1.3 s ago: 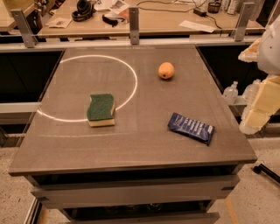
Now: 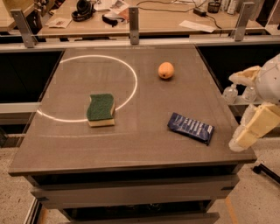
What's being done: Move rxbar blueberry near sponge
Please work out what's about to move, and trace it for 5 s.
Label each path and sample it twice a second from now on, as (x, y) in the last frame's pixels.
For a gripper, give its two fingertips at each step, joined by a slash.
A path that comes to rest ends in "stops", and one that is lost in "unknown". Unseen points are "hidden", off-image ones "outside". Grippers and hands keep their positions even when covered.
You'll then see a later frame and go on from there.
blue rxbar blueberry bar: (191, 129) (191, 129) (191, 129) (191, 129) (191, 129) (191, 129) (191, 129) (191, 129) (191, 129) (187, 133) (185, 134)
robot gripper: (233, 147)/(230, 78) (220, 149)/(226, 89) (213, 149)/(226, 92) (208, 150)/(228, 93) (199, 153)/(222, 98) (192, 156)/(215, 102) (188, 157)/(210, 106) (186, 152)/(201, 112) (185, 148)/(197, 115) (185, 143)/(192, 122) (184, 142)/(190, 124)

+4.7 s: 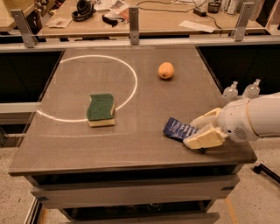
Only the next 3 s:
blue rxbar blueberry bar: (186, 134) (183, 133) (177, 130) (162, 124) (150, 121) (138, 120) (127, 119)
robot gripper: (185, 142)/(191, 124) (182, 141)/(188, 123) (176, 138)/(181, 120) (162, 132)/(166, 114) (149, 129)/(153, 111) (138, 128)/(142, 110) (127, 126)/(130, 109)

